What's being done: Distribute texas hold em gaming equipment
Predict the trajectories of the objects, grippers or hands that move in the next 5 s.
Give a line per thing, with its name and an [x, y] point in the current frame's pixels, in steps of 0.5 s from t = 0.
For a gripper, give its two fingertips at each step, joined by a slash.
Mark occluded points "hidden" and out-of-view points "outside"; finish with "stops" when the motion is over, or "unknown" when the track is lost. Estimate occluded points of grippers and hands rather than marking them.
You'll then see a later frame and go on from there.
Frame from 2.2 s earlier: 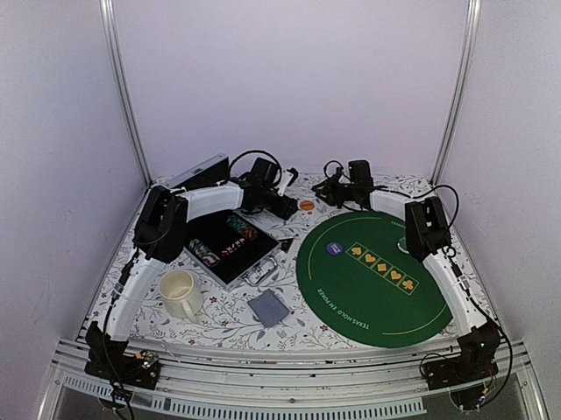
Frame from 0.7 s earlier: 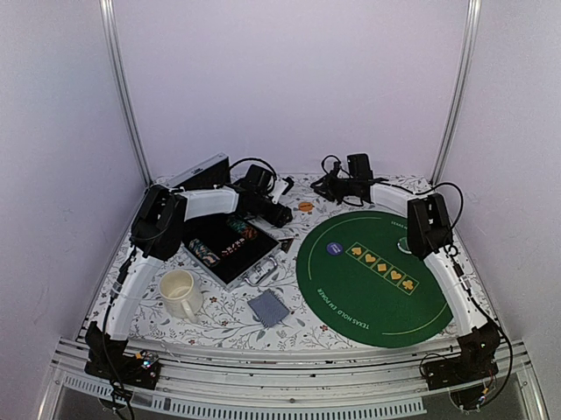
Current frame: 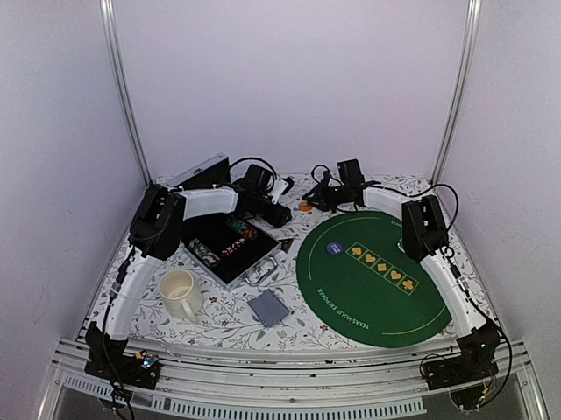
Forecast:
orange round button: [305, 207] [299, 210] [293, 214] [287, 218] [283, 221] [283, 222] [283, 222] hidden hidden [287, 229] [287, 229]
robot's left gripper: [276, 207]/[291, 218] [275, 208]/[290, 219] [275, 207]/[290, 218] [275, 214]/[291, 229] [277, 205]/[293, 219] [273, 212]/[290, 225] [276, 215]/[288, 225] [286, 223]/[296, 233] [284, 225]/[294, 235] [282, 225]/[290, 233] [281, 224]/[289, 232]
robot's right gripper: [304, 197]/[308, 201] [316, 190]/[320, 194] [305, 199]/[309, 202] [293, 210]/[296, 212] [303, 216]/[306, 219] [329, 184]/[334, 188] [335, 194]/[342, 198] [338, 200]/[345, 204] stops

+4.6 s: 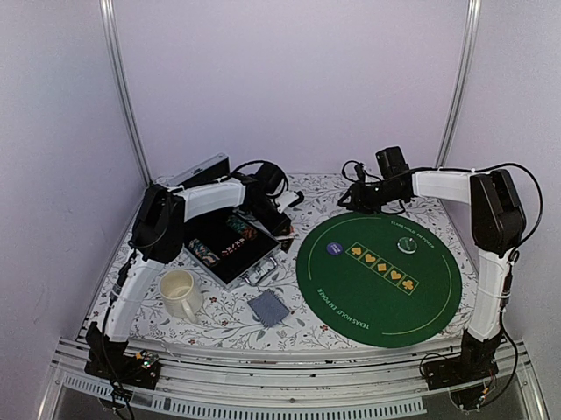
orange round button: [287, 229] [287, 229] [287, 229] hidden hidden hidden hidden [320, 272] [346, 307] stops
robot's left gripper: [281, 225]/[289, 233] [280, 220]/[292, 232] [282, 218]/[296, 231] [283, 222]/[294, 233] [283, 223]/[292, 231] [282, 220]/[290, 228] [286, 220]/[295, 229] [321, 268]/[327, 280] [350, 289]/[359, 312] [339, 238]/[353, 270] [249, 230]/[272, 249]
robot's right gripper: [339, 203]/[346, 207] [339, 203]/[346, 207] [339, 204]/[346, 207] [339, 204]/[346, 207] [339, 204]/[347, 208] [339, 205]/[347, 209] [340, 205]/[347, 209] [352, 207]/[360, 211] [369, 207]/[377, 211] [371, 203]/[381, 208] [372, 185]/[390, 191]

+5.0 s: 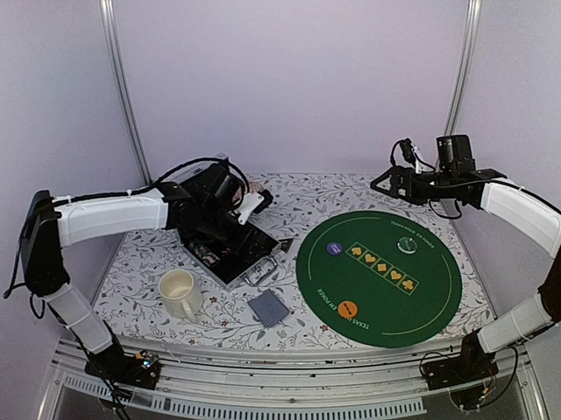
small stack of poker chips: [209, 258] [209, 258] [209, 258] [209, 258] hidden hidden hidden hidden hidden [270, 234] [302, 259]
robot's left gripper: [248, 233]/[271, 252] [240, 233]/[265, 251] [231, 227]/[259, 242] [202, 242]/[224, 254] [205, 252]/[221, 263] [207, 255]/[222, 265] [203, 256]/[220, 267] [204, 257]/[218, 266] [208, 249]/[218, 254] [237, 225]/[246, 228] [311, 270]/[319, 270]
robot's right gripper: [371, 185]/[390, 192] [358, 203]/[379, 204] [365, 199]/[385, 196] [365, 199]/[385, 196] [365, 199]/[385, 196] [364, 200]/[384, 197] [364, 202]/[384, 199] [364, 203]/[384, 200] [364, 203]/[384, 200] [364, 200]/[384, 198] [350, 229]/[374, 219]

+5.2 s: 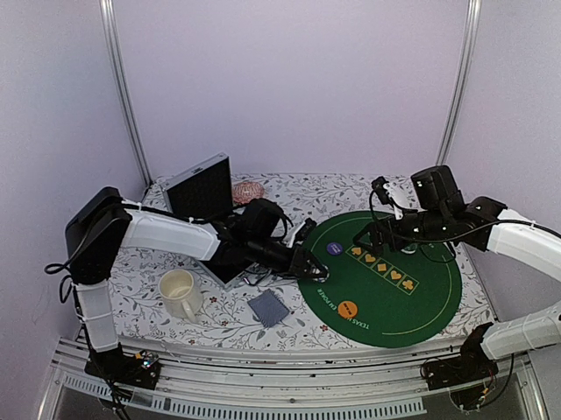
small stack of poker chips: [319, 273] hidden hidden hidden [322, 272] [322, 270] [321, 267] [321, 267] [323, 271] [321, 271] [321, 260]
robot's left gripper: [320, 277]/[328, 276] [338, 279]/[345, 277] [333, 280]/[339, 277] [330, 278]/[335, 274] [330, 277]/[335, 273] [330, 276]/[335, 272] [328, 273]/[333, 268] [328, 273]/[332, 268] [326, 275]/[331, 270] [323, 278]/[327, 272] [325, 262]/[328, 255]
robot's right gripper: [355, 240]/[379, 231] [354, 264]/[381, 260] [329, 292]/[353, 277] [322, 282]/[335, 270] [321, 285]/[333, 272] [322, 280]/[333, 267] [320, 274]/[330, 264] [322, 275]/[333, 264] [331, 261]/[346, 246] [344, 255]/[354, 218] [331, 270]/[328, 231]

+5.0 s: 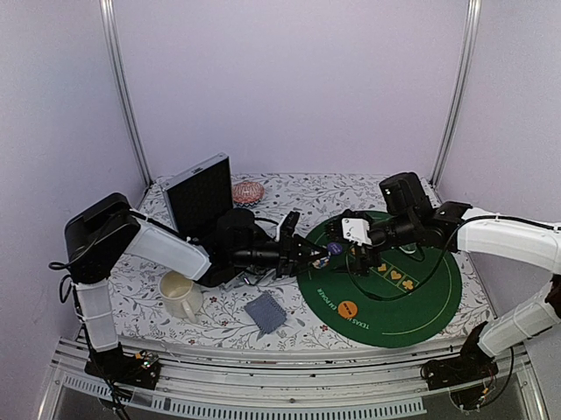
small stack of poker chips: [321, 260] [319, 257] [318, 255] [318, 255] [318, 254] [318, 254] hidden [317, 241] [316, 238] stops
robot's left gripper: [325, 262]/[328, 255] [324, 259]/[328, 252] [324, 257]/[327, 251] [323, 256]/[327, 250] [323, 256]/[326, 249] [324, 251]/[329, 245] [323, 241]/[328, 235] [319, 242]/[324, 235] [315, 242]/[322, 231] stops
robot's right gripper: [330, 270]/[326, 233] [315, 270]/[312, 237] [312, 263]/[311, 245] [314, 263]/[313, 241] [314, 261]/[313, 245] [317, 258]/[317, 244] [316, 246]/[317, 234] stops

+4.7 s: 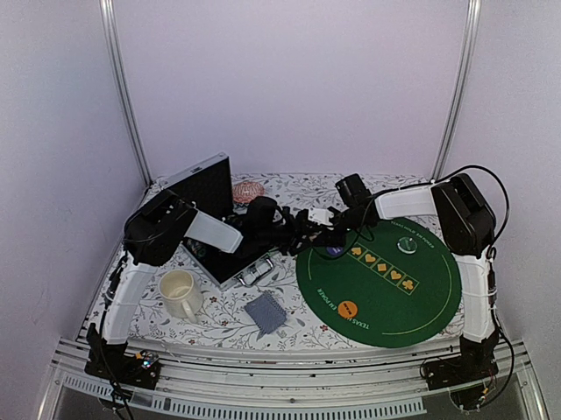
small stack of poker chips: [315, 235] [318, 235] [321, 234] [323, 231] stops
robot's left gripper: [312, 241]/[320, 227] [312, 240]/[319, 226] [309, 238]/[316, 224] [308, 237]/[315, 224] [299, 224]/[306, 210] [297, 210]/[303, 196] [290, 204]/[296, 190] [287, 203]/[293, 190] [288, 203]/[293, 189] [288, 203]/[293, 190] [264, 169]/[272, 158]
robot's right gripper: [312, 244]/[313, 233] [316, 245]/[316, 234] [320, 245]/[320, 234] [325, 241]/[326, 230] [326, 236]/[327, 226] [327, 236]/[328, 226] [327, 236]/[328, 226] [327, 237]/[329, 224] [324, 238]/[329, 213] [317, 238]/[321, 212] [314, 170]/[331, 146]

